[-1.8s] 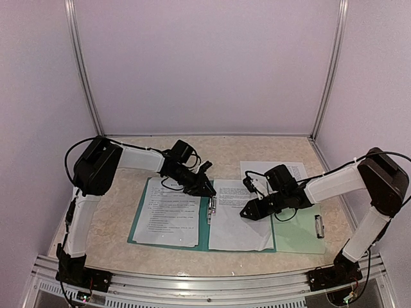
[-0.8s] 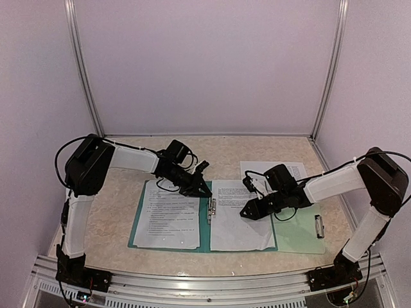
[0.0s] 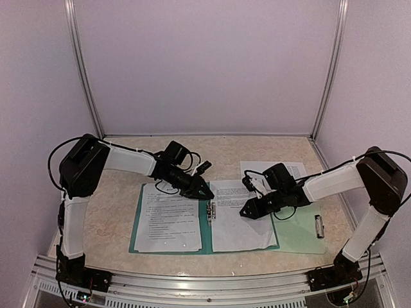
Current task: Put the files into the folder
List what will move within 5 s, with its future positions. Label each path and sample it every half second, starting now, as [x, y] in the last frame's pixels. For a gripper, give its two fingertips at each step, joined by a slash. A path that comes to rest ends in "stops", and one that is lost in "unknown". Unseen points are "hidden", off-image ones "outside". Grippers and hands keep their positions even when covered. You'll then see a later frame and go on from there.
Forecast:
robot's left gripper: [211, 198]/[213, 198] [214, 203]/[217, 202] [215, 209]/[218, 209] [216, 201]/[220, 201] [205, 197]/[210, 197] [195, 192]/[200, 191] [197, 197]/[204, 195] [200, 194]/[208, 193] [200, 206]/[209, 205] [202, 209]/[209, 207] [204, 209]/[209, 208]
robot's right gripper: [241, 214]/[246, 212] [241, 213]/[246, 212] [241, 213]/[246, 212] [239, 213]/[247, 210] [236, 206]/[246, 203] [231, 205]/[239, 201] [222, 204]/[230, 200] [227, 205]/[234, 201] [233, 206]/[239, 203] stops

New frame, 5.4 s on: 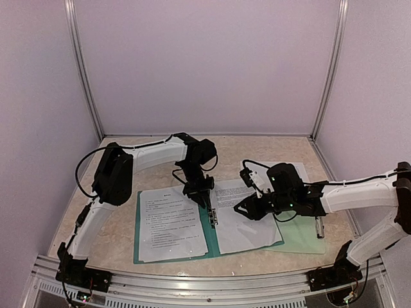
robot's right gripper: [234, 209]/[240, 205] [235, 209]/[240, 205] [227, 204]/[234, 199] [210, 208]/[215, 200] [205, 214]/[209, 204] [201, 213]/[204, 204] [200, 211]/[202, 206] [200, 212]/[200, 211] [200, 213]/[200, 213] [203, 217]/[203, 217] [204, 220]/[204, 220]

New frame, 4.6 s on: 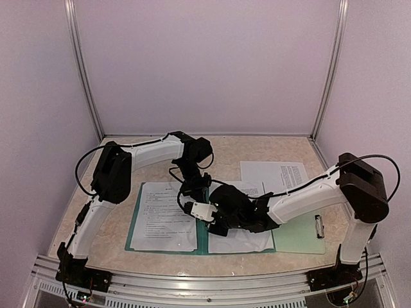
robot's right gripper: [204, 218]/[204, 218] [204, 222]/[204, 221] [205, 225]/[205, 224] [206, 227]/[206, 227] [208, 230]/[208, 230] [209, 232]/[209, 232] [209, 233]/[209, 233] [210, 234]/[210, 234] [211, 234]/[211, 233] [215, 235]/[215, 234] [218, 239]/[219, 232]

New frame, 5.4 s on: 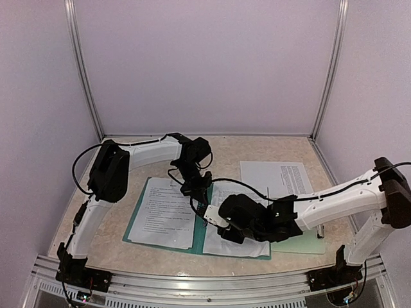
teal folder with papers: [200, 218] [199, 216] [199, 216] [199, 216] [199, 216] [198, 216] [199, 216] [200, 214] [198, 214] [199, 212] [200, 207]
robot's left gripper: [206, 205]/[206, 205] [202, 202]/[205, 202] [194, 191]/[206, 189] [155, 186]/[172, 180] [132, 209]/[149, 199] [129, 217]/[145, 206] [134, 217]/[149, 206] [136, 216]/[151, 206] [137, 215]/[152, 206] [139, 215]/[154, 206] [141, 215]/[157, 206]
robot's right gripper: [219, 226]/[224, 213] [229, 205]/[241, 194] [236, 201]/[248, 193] [252, 203]/[268, 200] [254, 211]/[269, 210] [252, 211]/[266, 212] [260, 197]/[274, 200] [255, 190]/[267, 194] [254, 189]/[262, 195] [252, 187]/[258, 194] [240, 171]/[247, 178]

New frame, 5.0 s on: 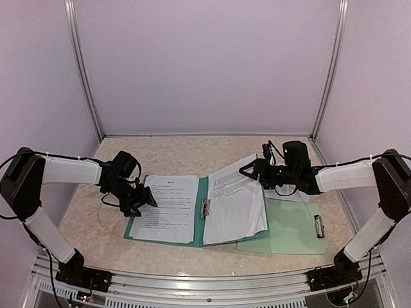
teal folder with papers: [200, 207] [192, 202] [182, 202] [172, 201] [170, 200] [169, 199] [167, 208] [166, 210] [166, 210] [165, 210] [160, 210]
robot's left gripper: [141, 215]/[157, 206] [144, 214]/[160, 205] [145, 214]/[160, 205] [145, 214]/[160, 205] [143, 214]/[158, 205] [127, 209]/[142, 199] [105, 194]/[121, 182] [131, 187]/[147, 175] [195, 182]/[211, 174] [217, 205]/[233, 200] [196, 198]/[211, 192]
robot's right gripper: [240, 171]/[247, 178] [222, 156]/[233, 164] [205, 154]/[218, 163] [194, 157]/[205, 165] [181, 160]/[192, 169] [177, 168]/[187, 177] [173, 192]/[186, 197] [183, 190]/[199, 191] [257, 177]/[277, 185] [285, 182]/[302, 194] [293, 180]/[310, 193]

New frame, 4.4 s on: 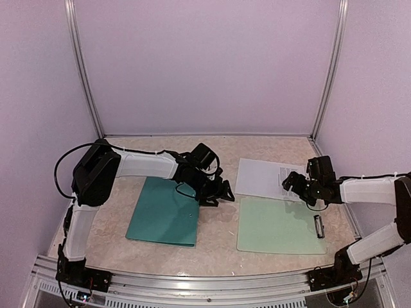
teal folder with papers: [166, 210] [161, 210] [156, 209] stops
white sheet with short printed text: [272, 180] [266, 178] [260, 176] [248, 174] [230, 173] [228, 174] [227, 174] [228, 174] [231, 178] stops
robot's left gripper: [218, 205]/[233, 200] [197, 199]/[212, 193] [192, 192]/[207, 185] [186, 182]/[202, 175] [179, 180]/[196, 172] [183, 159]/[197, 151] [188, 152]/[200, 143] [192, 161]/[202, 152] [194, 171]/[204, 164] [191, 173]/[202, 165] [195, 167]/[204, 160]
robot's right gripper: [284, 182]/[301, 194] [293, 180]/[311, 193] [285, 173]/[300, 182] [271, 169]/[286, 174] [248, 172]/[263, 169] [244, 168]/[262, 165] [233, 180]/[251, 177] [233, 185]/[251, 186] [244, 184]/[262, 190] [250, 177]/[264, 189] [246, 171]/[254, 188]

